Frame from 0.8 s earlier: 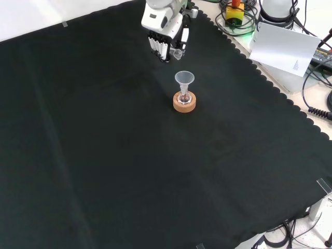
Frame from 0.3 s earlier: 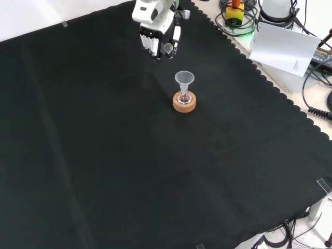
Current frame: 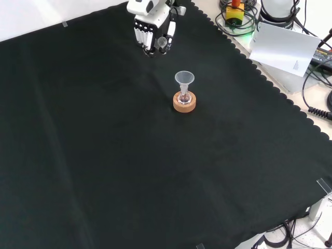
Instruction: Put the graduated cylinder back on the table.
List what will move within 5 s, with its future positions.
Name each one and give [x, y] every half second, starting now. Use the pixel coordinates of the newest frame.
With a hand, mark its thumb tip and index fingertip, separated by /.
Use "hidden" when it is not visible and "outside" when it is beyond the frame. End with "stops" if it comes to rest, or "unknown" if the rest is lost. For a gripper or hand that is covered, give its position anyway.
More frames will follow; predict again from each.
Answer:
clear graduated cylinder: [156, 47] [148, 60] [139, 65] [130, 71] [125, 76] [124, 80] [123, 83] [122, 85] [122, 86] [119, 86] [118, 87]
five-fingered robot hand: [163, 52]/[150, 52] [156, 64]/[141, 62] [146, 70]/[130, 65] [136, 75]/[121, 70] [131, 81]/[117, 76] [130, 85]/[116, 80] [129, 89]/[115, 83] [129, 89]/[115, 85] [129, 89]/[116, 86] [127, 86]/[107, 83] [126, 82]/[97, 78]

